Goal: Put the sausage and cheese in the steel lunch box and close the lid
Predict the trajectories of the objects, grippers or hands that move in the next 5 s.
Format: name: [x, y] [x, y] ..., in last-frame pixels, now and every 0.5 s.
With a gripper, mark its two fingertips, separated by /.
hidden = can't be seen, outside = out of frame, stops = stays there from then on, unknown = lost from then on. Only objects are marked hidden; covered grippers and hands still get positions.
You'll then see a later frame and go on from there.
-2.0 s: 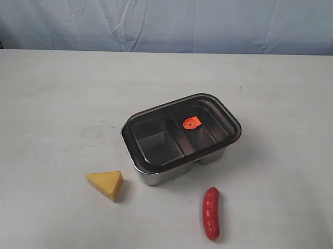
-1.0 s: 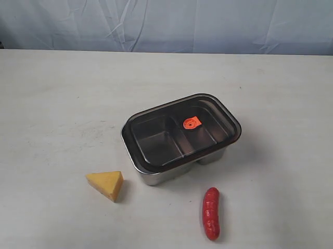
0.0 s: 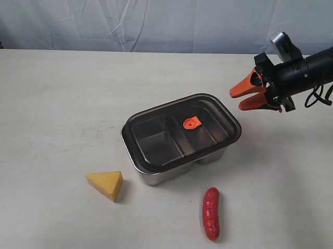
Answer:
smoky transparent lid with orange seal: [182, 132] [182, 132] [182, 132] [181, 133] [181, 133] [181, 128] [181, 122] [197, 108] [241, 83] [286, 58] [302, 75]
robot's right gripper: [229, 94]/[240, 106] [226, 107]/[235, 119] [217, 110]/[227, 121] [222, 118]/[226, 122] [222, 118]/[225, 122] [223, 110]/[227, 113] [219, 95]/[222, 99] [222, 75]/[225, 79] [225, 48]/[228, 52] [284, 2]/[290, 2] outside

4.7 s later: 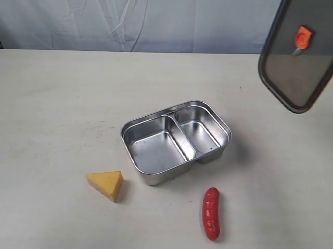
smoky transparent lid with orange seal: [304, 48] [301, 93] [298, 133] [290, 157] [285, 179] [284, 182] stops
robot's left gripper: outside outside outside outside outside outside outside outside [38, 106]/[38, 106] [148, 166]/[148, 167] [171, 179]/[197, 198]
robot's right gripper: outside [332, 59]/outside [280, 112]/[287, 106] [264, 157]/[271, 150] [263, 189]/[263, 189] [259, 175]/[259, 175] [279, 98]/[279, 98] [291, 104]/[291, 104] [293, 106]/[293, 106] [312, 123]/[312, 123] [316, 126]/[316, 126]

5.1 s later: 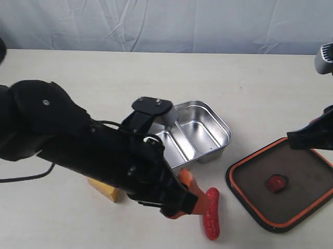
red sausage: [211, 214] [211, 214] [212, 214] [210, 211] [207, 201] [209, 187] [180, 150] [155, 134] [149, 142] [148, 150] [148, 155]
robot's left gripper: [177, 188]/[207, 207] [196, 199]/[230, 220] [193, 198]/[224, 219] [195, 203]/[221, 224] [195, 212]/[210, 225] [196, 199]/[211, 214] [168, 134]/[182, 148] [144, 134]/[157, 145] [136, 135]/[159, 153] [101, 119]/[126, 145] [78, 150]/[99, 181]
robot's right gripper: [316, 126]/[316, 126] [317, 128]/[317, 128] [319, 130]/[319, 130] [325, 136]/[325, 136] [325, 136]/[325, 136] [325, 136]/[325, 136] [332, 138]/[332, 138] outside outside outside outside

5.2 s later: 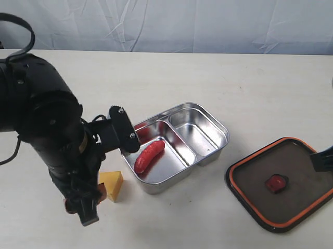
yellow cheese wedge: [107, 185] [107, 185] [107, 185] [107, 176] [107, 165] [107, 155] [159, 105] [198, 109] [196, 121] [194, 132] [194, 132]
robot's left gripper: [82, 168]/[94, 204] [96, 155]/[96, 192] [104, 157]/[98, 195] [108, 164]/[100, 200] [103, 183]/[98, 207] [92, 170]/[89, 196] [161, 93]/[165, 116] [197, 100]/[199, 121] [194, 104]/[196, 131] [187, 100]/[190, 114] [138, 84]/[139, 84]
robot's right gripper: outside outside outside outside outside outside outside outside outside outside [324, 130]/outside

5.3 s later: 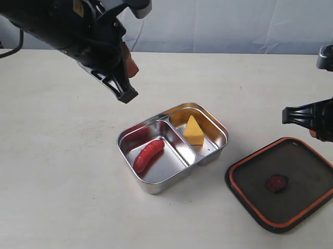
smoky transparent lid with orange seal: [284, 183] [284, 183] [284, 183] [284, 183] [284, 183] [283, 169] [280, 146] [274, 126] [254, 116] [245, 121] [236, 123]
robot's left gripper: [134, 72]/[134, 73] [130, 83]/[130, 83] [130, 82]/[130, 83] [129, 83]/[130, 83] [129, 84]/[129, 85] [142, 88]/[144, 91] [148, 83]/[167, 100] [161, 81]/[179, 83] [180, 78]/[194, 68] [202, 91]/[217, 82] [203, 119]/[213, 119]
robot's right gripper: [314, 130]/[329, 131] outside [332, 172]/outside [330, 178]/outside outside outside outside [328, 112]/[331, 113] [309, 102]/[311, 102] [297, 100]/[299, 100] [289, 103]/[291, 103]

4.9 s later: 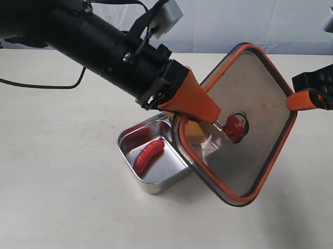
smoky transparent lid with orange seal: [237, 125] [231, 115] [223, 109] [166, 65] [149, 65] [162, 58] [184, 48] [190, 45] [190, 43] [202, 52] [210, 57]
robot's left gripper: [202, 117]/[217, 116] [200, 112]/[205, 112] [192, 106]/[198, 107] [143, 69]/[148, 73] [117, 55]/[121, 64] [148, 56]/[151, 66] [159, 43]/[162, 53] [159, 42]/[162, 53] [160, 44]/[163, 55] [146, 38]/[159, 82] [81, 33]/[109, 78]
robot's right gripper: [289, 103]/[291, 103] [290, 100]/[293, 101] [300, 86]/[325, 88] [324, 82]/outside [297, 67]/[320, 82] outside/[280, 29] [258, 4]/[265, 38] [231, 12]/[238, 44] [232, 19]/[234, 32] [241, 20]/[243, 30] [236, 40]/[240, 47]

